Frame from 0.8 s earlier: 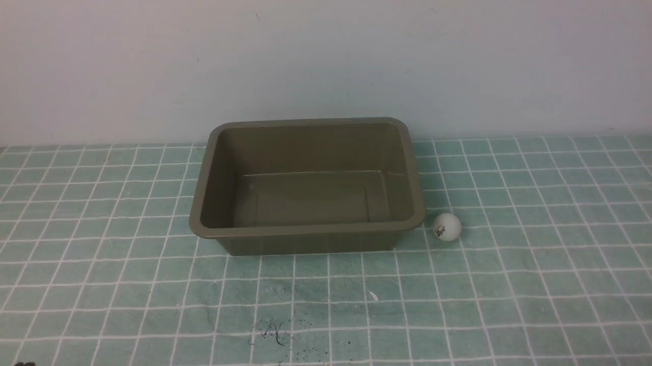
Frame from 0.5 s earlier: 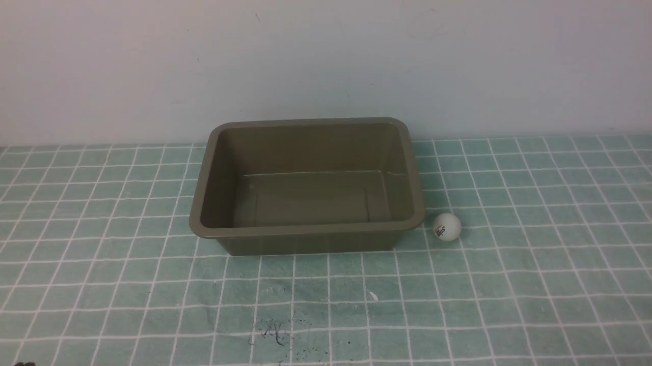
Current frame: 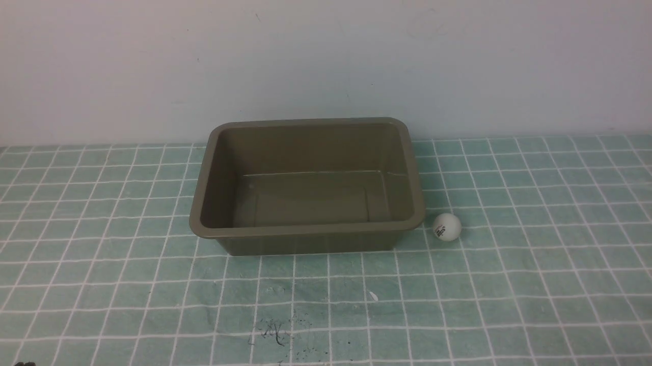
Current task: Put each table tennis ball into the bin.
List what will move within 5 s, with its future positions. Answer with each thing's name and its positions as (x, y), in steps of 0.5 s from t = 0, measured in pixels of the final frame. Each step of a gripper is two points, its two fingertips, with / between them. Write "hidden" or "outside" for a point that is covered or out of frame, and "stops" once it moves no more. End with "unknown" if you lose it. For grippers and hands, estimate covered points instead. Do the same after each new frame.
white table tennis ball: (447, 227) (447, 227) (447, 227) (447, 227) (447, 227) (416, 218) (385, 209) (354, 200) (322, 190) (289, 179) (271, 172)
robot's right gripper: outside outside outside (480, 181)/(482, 181) (430, 217)/(465, 214) (431, 224)/(467, 222) (432, 163)/(458, 162) (407, 84)/(441, 74) outside outside outside

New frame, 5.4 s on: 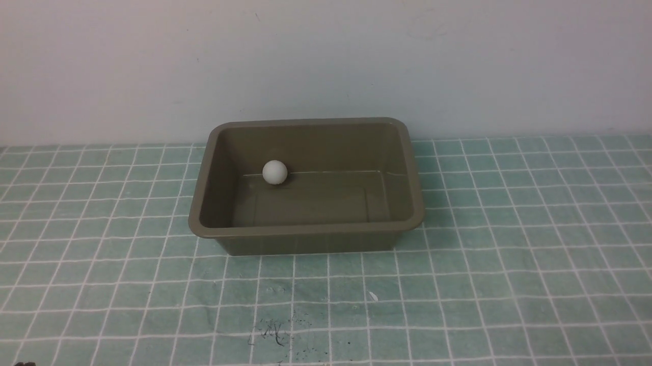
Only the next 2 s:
white table tennis ball: (275, 172) (292, 176) (301, 176) (300, 177) (293, 177)

